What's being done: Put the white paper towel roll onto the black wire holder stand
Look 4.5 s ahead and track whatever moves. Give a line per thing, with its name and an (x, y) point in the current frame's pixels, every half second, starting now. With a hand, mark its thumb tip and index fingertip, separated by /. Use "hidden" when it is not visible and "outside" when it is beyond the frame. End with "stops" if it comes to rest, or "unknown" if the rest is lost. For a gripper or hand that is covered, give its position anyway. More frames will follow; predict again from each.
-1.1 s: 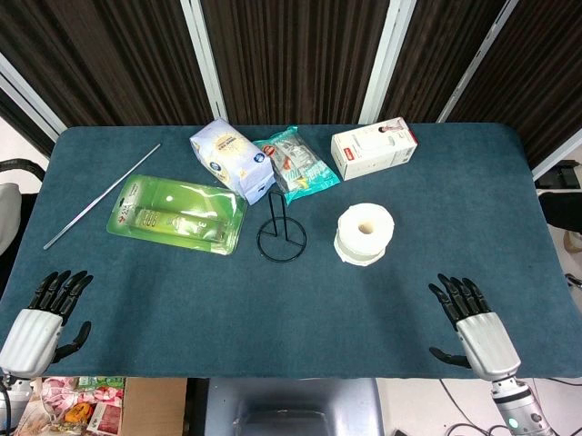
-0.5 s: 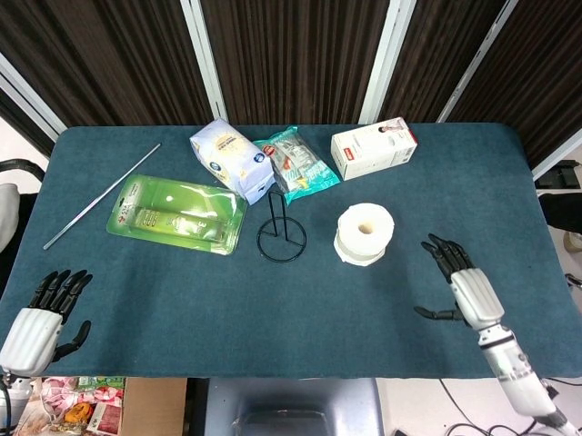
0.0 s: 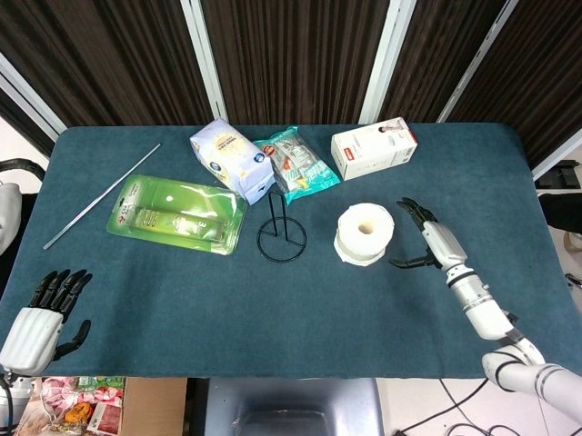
white paper towel roll: (364, 234) (363, 234) (361, 233) (359, 223) (350, 197) (312, 175) (284, 171) (276, 179) (277, 195) (281, 233)
right robot hand: (390, 262)/(397, 203) (375, 254)/(383, 199) (361, 255)/(369, 201) (359, 246)/(369, 195) (354, 230)/(371, 163) (316, 213)/(334, 137) (285, 206)/(301, 133) (275, 210)/(291, 142) (277, 215)/(293, 151) (293, 216)/(307, 138)

